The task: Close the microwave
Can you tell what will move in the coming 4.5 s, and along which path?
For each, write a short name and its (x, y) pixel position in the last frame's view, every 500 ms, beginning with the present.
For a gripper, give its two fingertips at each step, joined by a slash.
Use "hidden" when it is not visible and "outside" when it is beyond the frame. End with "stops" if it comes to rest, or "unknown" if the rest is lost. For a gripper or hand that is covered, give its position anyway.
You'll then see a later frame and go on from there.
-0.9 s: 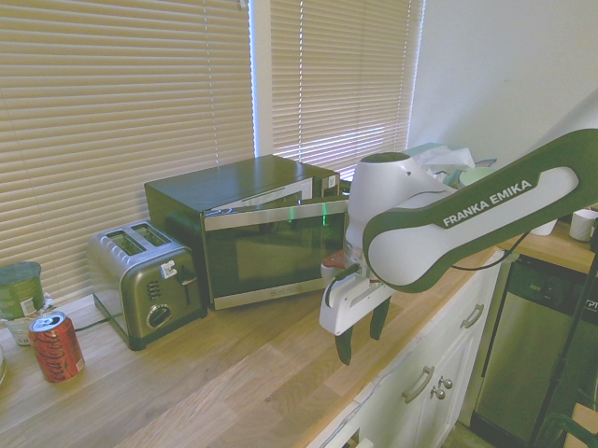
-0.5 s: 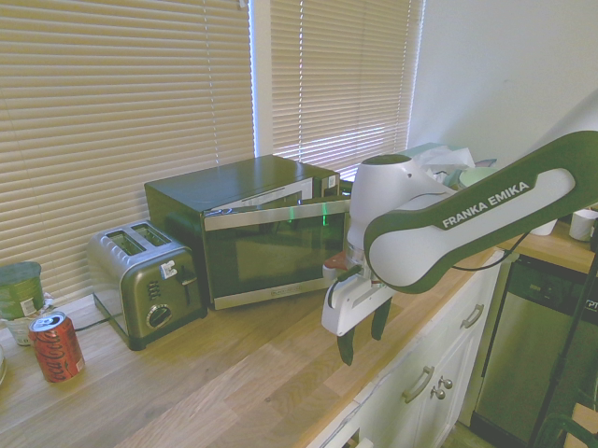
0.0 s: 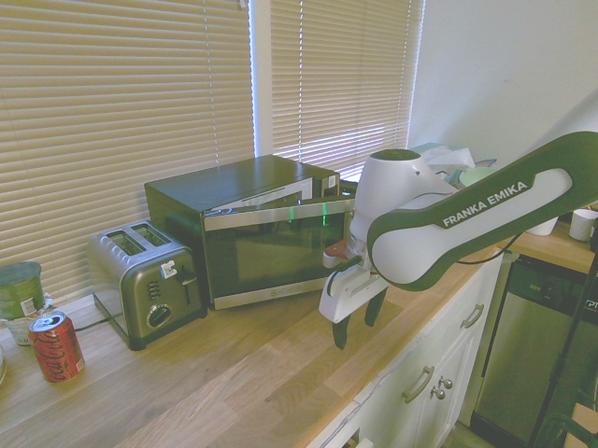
black and silver microwave door: (280, 253) (280, 253) (280, 253) (280, 252) (278, 249) (268, 241) (257, 237) stops
robot gripper: (341, 348)/(370, 325) (334, 305)/(362, 285) (320, 277)/(349, 259) (304, 245)/(333, 228) (298, 231)/(328, 216) (274, 217)/(305, 202) (270, 215)/(300, 201) (263, 220)/(294, 205) (275, 229)/(307, 214) (287, 254)/(319, 236)

